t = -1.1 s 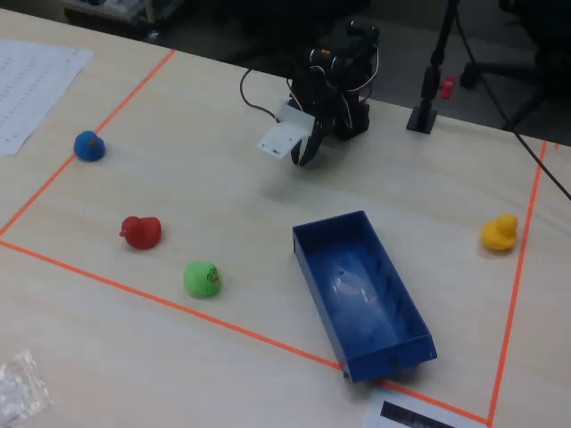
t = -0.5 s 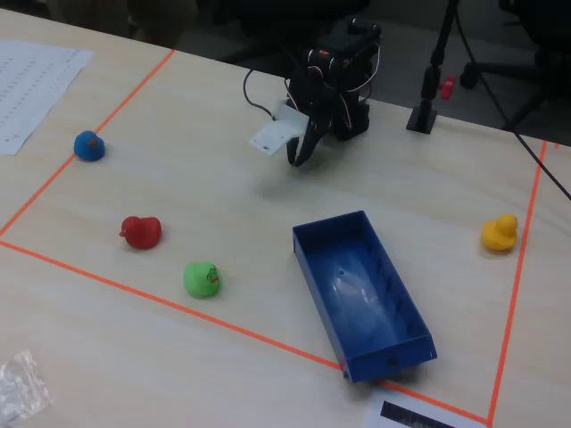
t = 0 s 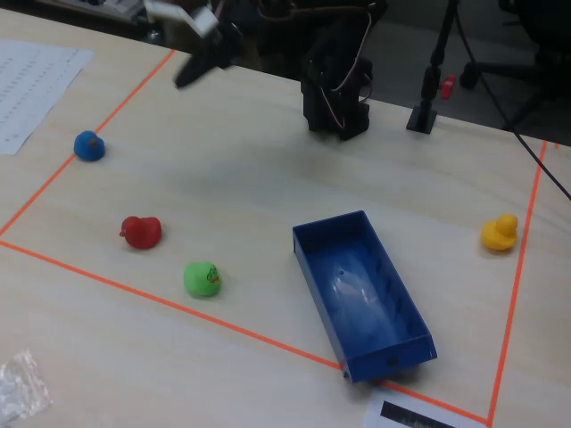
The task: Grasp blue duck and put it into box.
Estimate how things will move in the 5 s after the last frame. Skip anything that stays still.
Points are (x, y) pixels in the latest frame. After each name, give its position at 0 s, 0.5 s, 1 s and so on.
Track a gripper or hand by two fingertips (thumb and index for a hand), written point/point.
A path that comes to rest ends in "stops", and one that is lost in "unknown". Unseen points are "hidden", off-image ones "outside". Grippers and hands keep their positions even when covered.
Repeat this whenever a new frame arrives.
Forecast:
blue rubber duck: (89, 146) (89, 146) (89, 146) (89, 146) (89, 146) (89, 146) (89, 146) (90, 145) (90, 145) (94, 141) (155, 138)
black controller handle: hidden hidden hidden hidden hidden (562, 184) (561, 192) (558, 200) (555, 207) hidden hidden
human hand: outside outside (568, 125)/(560, 136) (569, 150)/(568, 164) (569, 174)/(565, 187) (569, 185)/(564, 198) (569, 193)/(562, 207) (567, 193)/(554, 209) (565, 194)/(547, 211) (568, 185)/(556, 197) outside
gripper: (175, 87)/(176, 90) outside (50, 40)/(36, 52) (84, 84)/(73, 100) (85, 93)/(75, 110) (90, 117)/(82, 135) (84, 124)/(78, 144) (77, 132)/(72, 153) (74, 136)/(71, 156) (79, 140)/(79, 143) (84, 115)/(82, 117)

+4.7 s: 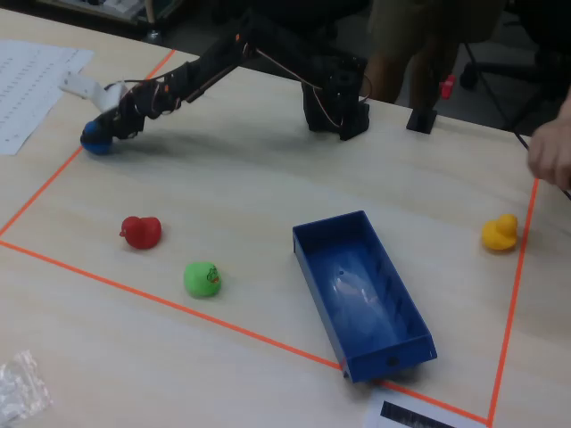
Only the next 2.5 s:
blue rubber duck: (96, 138) (193, 137) (285, 172) (339, 238) (346, 256) (347, 256)
gripper: (80, 135)/(80, 137) (131, 122)/(130, 123) (291, 187)/(293, 188) (334, 254)/(339, 260) (319, 207)/(325, 210) (300, 171)/(300, 171)

